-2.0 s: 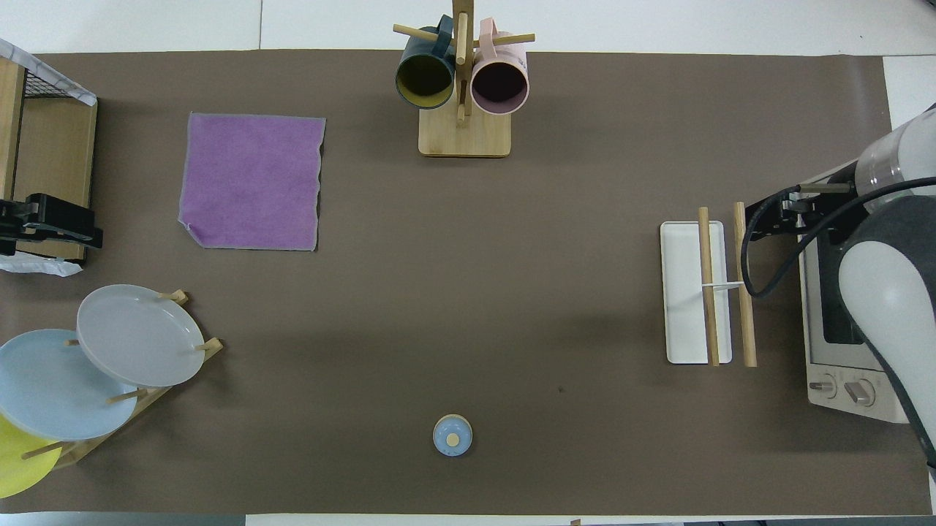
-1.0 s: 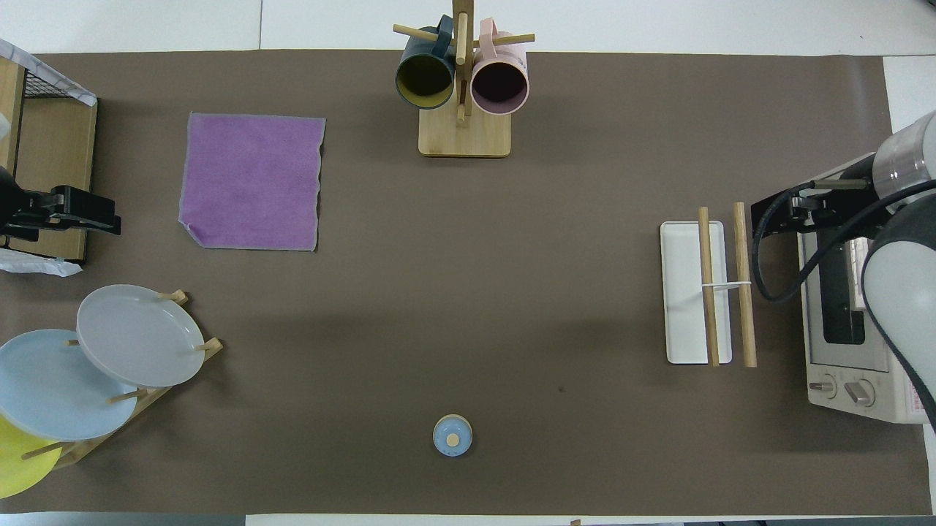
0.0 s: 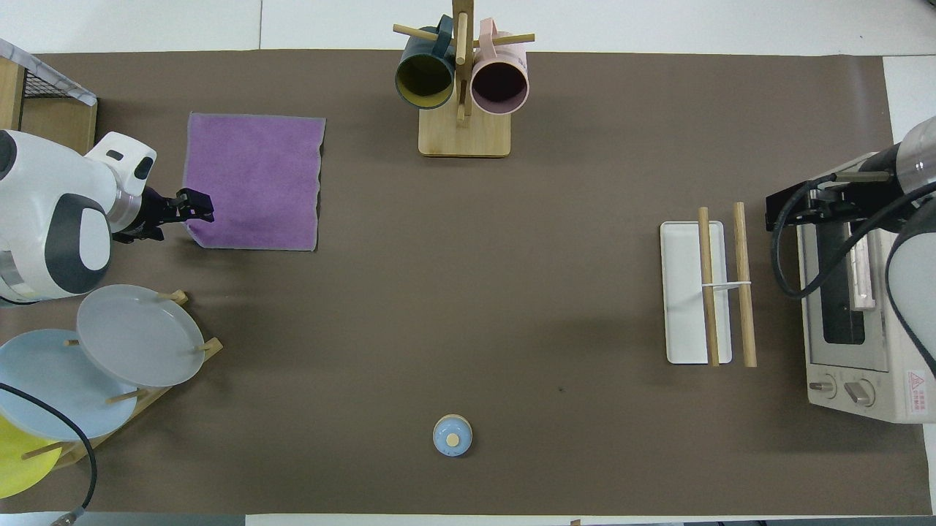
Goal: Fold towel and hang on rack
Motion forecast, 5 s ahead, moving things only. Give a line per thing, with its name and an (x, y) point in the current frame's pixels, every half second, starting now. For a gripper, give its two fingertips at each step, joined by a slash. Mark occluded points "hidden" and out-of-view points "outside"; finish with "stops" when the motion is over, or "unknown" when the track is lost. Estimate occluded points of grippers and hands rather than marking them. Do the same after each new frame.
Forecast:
purple and grey towel: (253, 181) (253, 181) (253, 181) (253, 181) (254, 180) (285, 192) (309, 206) stops
robot's left gripper: (208, 214)/(162, 233) (198, 219)/(174, 232) (195, 224)/(179, 234) (189, 230)/(188, 231) (186, 208)/(185, 208) (285, 217)/(284, 217) (340, 251)/(339, 251) (340, 245)/(310, 245) (324, 232)/(276, 244) (318, 233)/(274, 248) (314, 237)/(290, 247)

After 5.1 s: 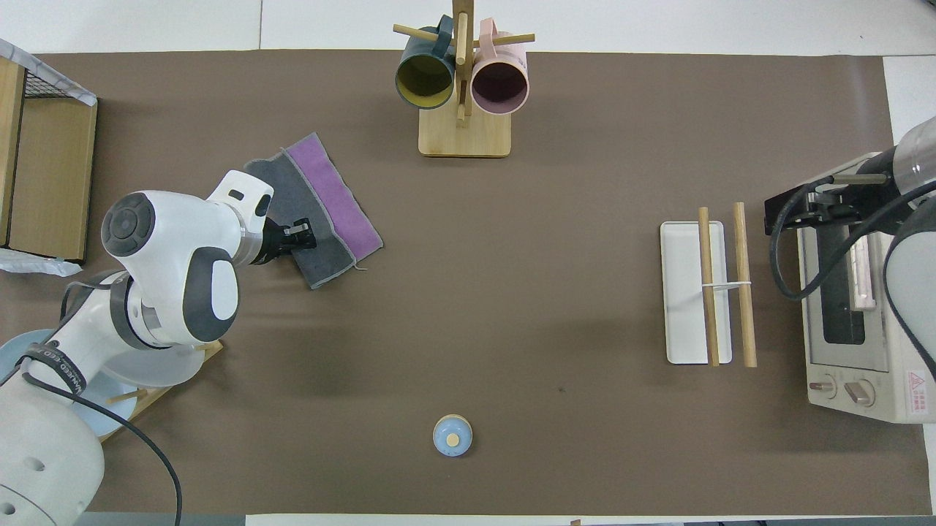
purple and grey towel: (314, 210) (311, 213) (309, 209) (321, 209) (330, 192) (353, 190) (385, 198) (415, 206) (418, 207) (414, 207) (411, 213)
robot's left gripper: (312, 239)/(294, 246) (306, 245)/(304, 246) (299, 228)/(297, 229) (304, 199)/(302, 201) (332, 172)/(331, 175) (349, 159)/(350, 162) (389, 171)/(390, 173) (404, 181)/(406, 183) stops
robot's right gripper: (852, 227)/(773, 225) (852, 228)/(773, 226) (852, 228)/(773, 226) (844, 237)/(767, 238) (779, 258)/(716, 234) (683, 242)/(671, 170) (490, 247)/(488, 173) (468, 234)/(466, 159) (470, 202)/(471, 123) (445, 213)/(443, 139) (435, 183)/(435, 169)

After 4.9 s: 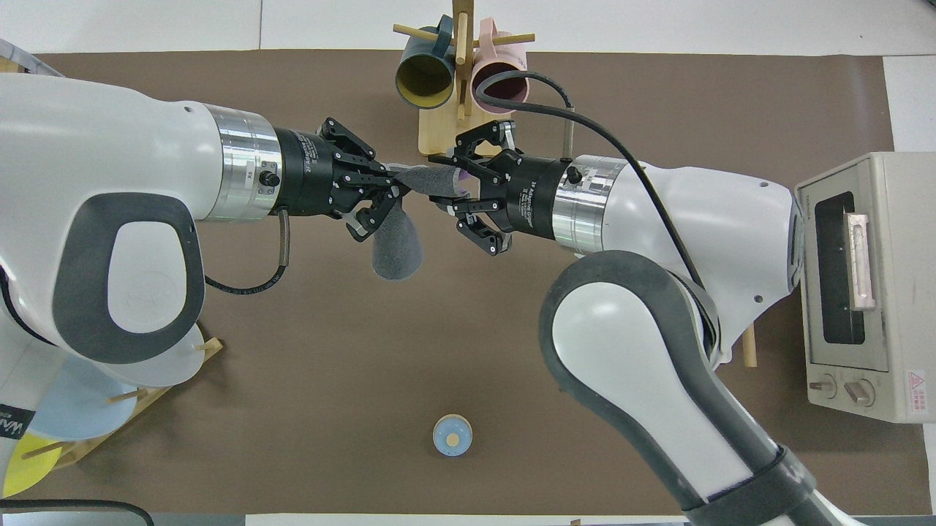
purple and grey towel: (409, 212) (419, 213) (437, 205) (437, 238) (528, 261) (609, 273) (656, 278) (688, 273) (709, 262) (712, 262) (718, 266)
robot's left gripper: (406, 181)/(407, 184) (414, 188)/(415, 191) (406, 169)/(427, 222) (331, 153)/(342, 226) (283, 150)/(274, 222) (255, 181)/(215, 233) (231, 207)/(174, 240) (214, 205)/(154, 236) (182, 216)/(109, 235) (168, 243)/(88, 251) (176, 251)/(98, 259)
robot's right gripper: (436, 190)/(435, 162) (435, 177)/(435, 175) (431, 184)/(431, 182) (436, 219)/(436, 217) (530, 241)/(529, 240) (623, 269)/(621, 268) (697, 281)/(696, 281) (751, 263)/(750, 263) (774, 256)/(772, 256) (783, 260)/(782, 260) (788, 268)/(783, 270)

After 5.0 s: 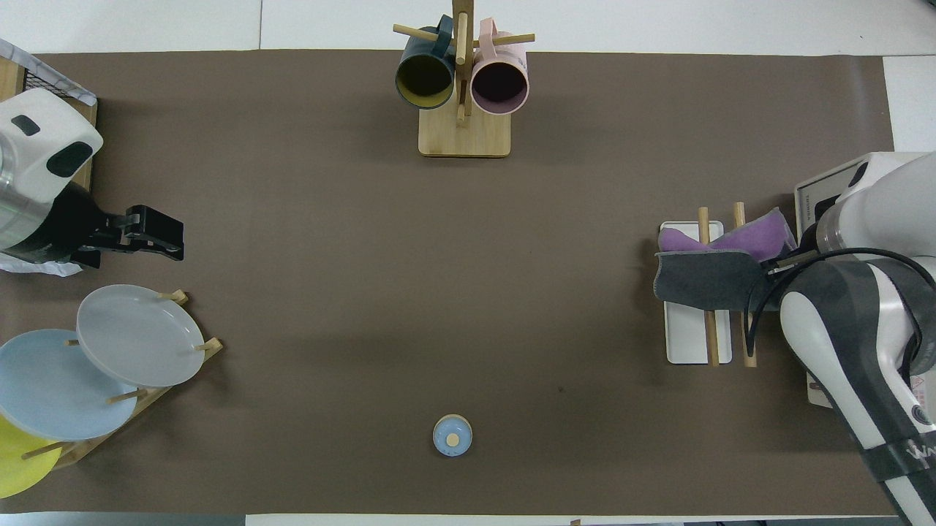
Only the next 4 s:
robot's left gripper: (177, 250)/(98, 259) (176, 243)/(99, 252) (179, 239)/(102, 248) (171, 240)/(94, 245) (151, 235)/(75, 238) stops
robot's right gripper: (789, 268)/(782, 270) (823, 253)/(764, 269) (884, 228)/(807, 248) (913, 223)/(829, 240) (900, 216)/(818, 225) stops

